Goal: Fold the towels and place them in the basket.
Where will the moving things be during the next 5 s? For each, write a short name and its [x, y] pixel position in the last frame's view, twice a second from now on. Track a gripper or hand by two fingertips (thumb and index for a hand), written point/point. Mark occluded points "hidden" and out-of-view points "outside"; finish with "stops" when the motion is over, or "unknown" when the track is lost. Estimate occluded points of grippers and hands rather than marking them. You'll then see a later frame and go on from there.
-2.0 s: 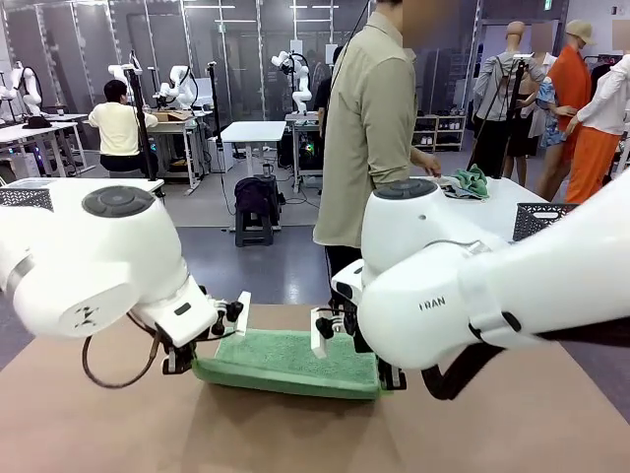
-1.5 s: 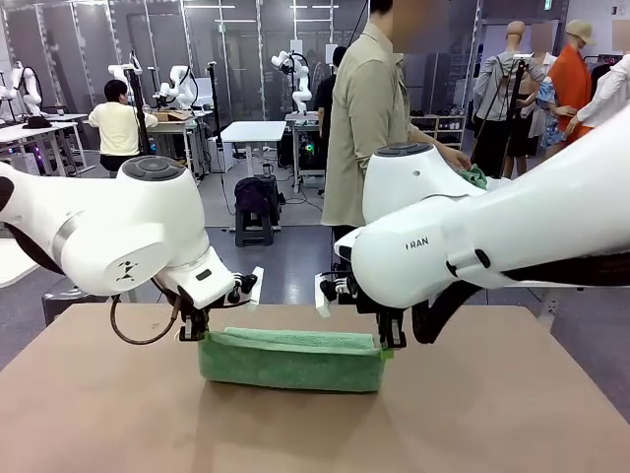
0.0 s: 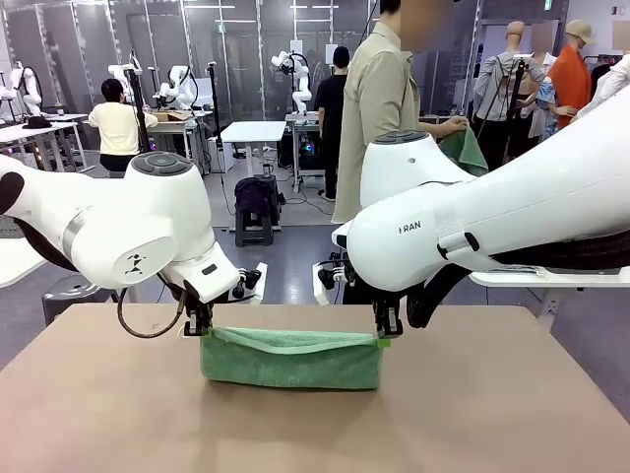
green towel: [463, 154] hidden hidden hidden hidden hidden hidden hidden hidden hidden [466, 215]
hand on the left: [466, 121]/[466, 128] outside outside [463, 141]/[466, 148] outside outside outside outside [495, 223]/[495, 229] [495, 223]/[495, 229] [505, 216]/[499, 228]
robot's left gripper: [207, 333]/[207, 331] [212, 317]/[212, 315] [214, 315]/[215, 313] [215, 316]/[215, 314] [217, 333]/[217, 331] [221, 334]/[221, 333] [227, 335]/[227, 333] [223, 330]/[223, 329] [223, 334]/[224, 328] [225, 333]/[226, 313] [209, 323]/[211, 302]
robot's right gripper: [383, 341]/[383, 343] [381, 321]/[381, 323] [378, 317]/[379, 319] [378, 318]/[379, 320] [377, 334]/[377, 336] [372, 334]/[372, 336] [372, 330]/[372, 332] [372, 324]/[373, 325] [369, 320]/[370, 325] [368, 309]/[372, 326] [364, 302]/[366, 319]

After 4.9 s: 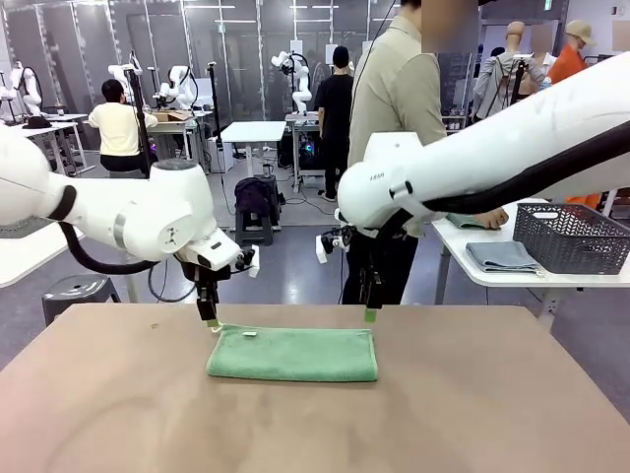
robot's left gripper: [213, 324]/[215, 303] [184, 315]/[190, 294] [171, 304]/[180, 285] [150, 310]/[161, 290] [134, 311]/[148, 288] stops
robot's right gripper: [367, 301]/[370, 319] [353, 302]/[343, 314] [362, 308]/[341, 306] [361, 310]/[340, 307] [363, 312]/[342, 307] [375, 322]/[343, 308] [377, 339]/[344, 319] [381, 339]/[346, 320] [382, 342]/[347, 322] [382, 352]/[347, 333] [383, 356]/[347, 339]

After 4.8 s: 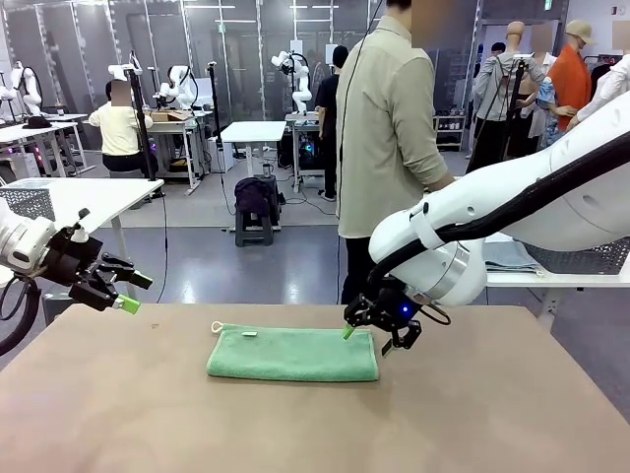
robot's right gripper: [382, 355]/[346, 337] [381, 355]/[345, 338] [377, 360]/[342, 344] [375, 360]/[345, 348] [376, 361]/[346, 348] [376, 361]/[347, 350] [377, 362]/[348, 352] [376, 360]/[347, 352] [377, 361]/[351, 355] [373, 362]/[354, 357] [372, 361]/[360, 358]

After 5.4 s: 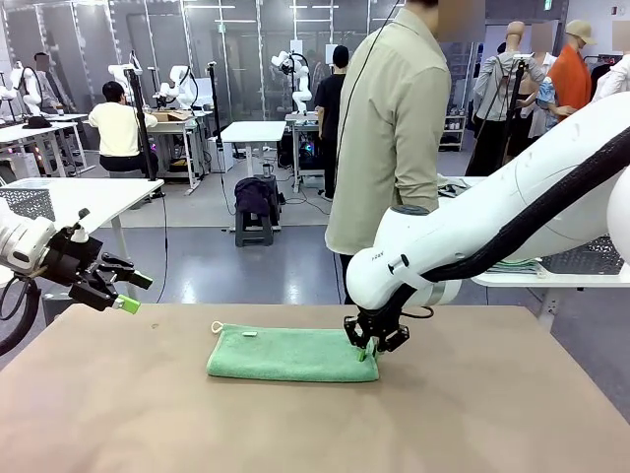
green towel with white loop: [293, 354] [297, 353] [300, 353] [307, 353] [308, 353] [297, 352] [290, 352] [283, 351] stops
hand on the right: outside outside outside [437, 185]/[444, 183] [437, 182]/[443, 180] outside outside outside [392, 164]/[399, 166] outside outside
robot's right gripper: [370, 361]/[365, 360] [368, 360]/[367, 360] [369, 358]/[367, 358] [385, 336]/[383, 335] [375, 328]/[373, 328] [327, 313]/[325, 313] [291, 311]/[289, 312] [269, 323]/[267, 323] [264, 329]/[262, 329] [267, 331]/[249, 331] [263, 321]/[238, 320]

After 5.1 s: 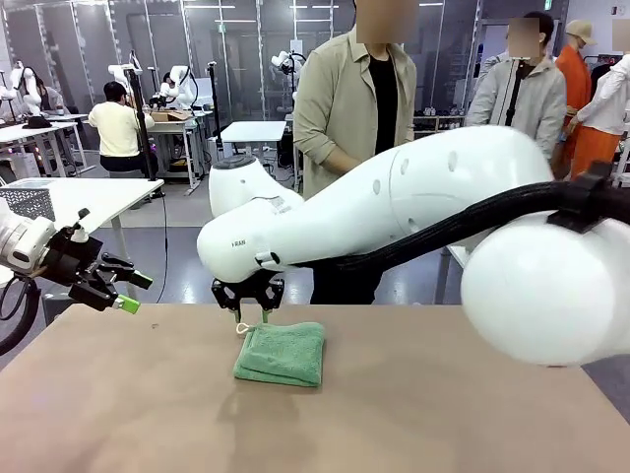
light gray towel: hidden [374, 222] hidden hidden hidden hidden [280, 266] [288, 268] [296, 269] [304, 270] [309, 271]
hand on the left: outside outside outside outside outside outside [254, 246]/[251, 256] [264, 246]/[260, 256] [274, 246]/[270, 255] [282, 245]/[278, 255] [287, 244]/[283, 253]
robot's right gripper: [266, 317]/[241, 316] [329, 301]/[300, 297] [360, 312]/[329, 307] [356, 310]/[326, 306] [357, 311]/[326, 306] [348, 335]/[321, 328] [337, 343]/[313, 336] [334, 347]/[310, 341] [332, 350]/[308, 344] [328, 354]/[305, 347] [323, 356]/[309, 351]

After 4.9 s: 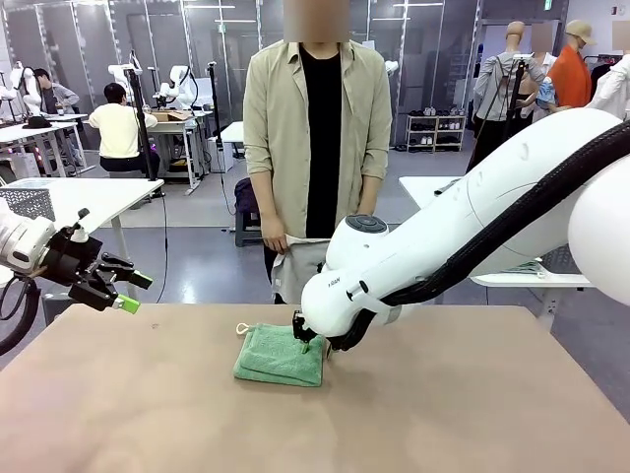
green towel with white loop: [281, 355] [281, 355] [282, 355] [282, 355] [303, 351] [352, 346] [408, 342] [449, 338] [466, 335] [477, 334] [478, 337]
light gray towel: [308, 271] [311, 271] [314, 271] [321, 271] [326, 273] [310, 278] [288, 284] [274, 289] [270, 293] [276, 297] [296, 302]
hand on the left: [286, 244]/[282, 253] [291, 244]/[287, 253] [295, 243]/[291, 253] [306, 242]/[302, 252] [312, 244]/[308, 254] [290, 250]/[286, 260] [262, 258]/[258, 268] [244, 265]/[240, 274] [240, 270]/[236, 280] [245, 275]/[242, 284] [265, 276]/[263, 286]
hand on the right: outside outside outside outside outside outside outside [312, 253]/[314, 262] [309, 255]/[312, 264] [316, 259]/[319, 268] [339, 267]/[341, 276]
robot's right gripper: [326, 356]/[307, 350] [316, 353]/[313, 352] [315, 353]/[313, 353] [315, 353]/[313, 352] [326, 346]/[324, 346] [388, 335]/[386, 335] [445, 331]/[443, 331] [480, 329]/[478, 328] [496, 322]/[494, 322] [511, 321]/[501, 321] [524, 318]/[496, 317]

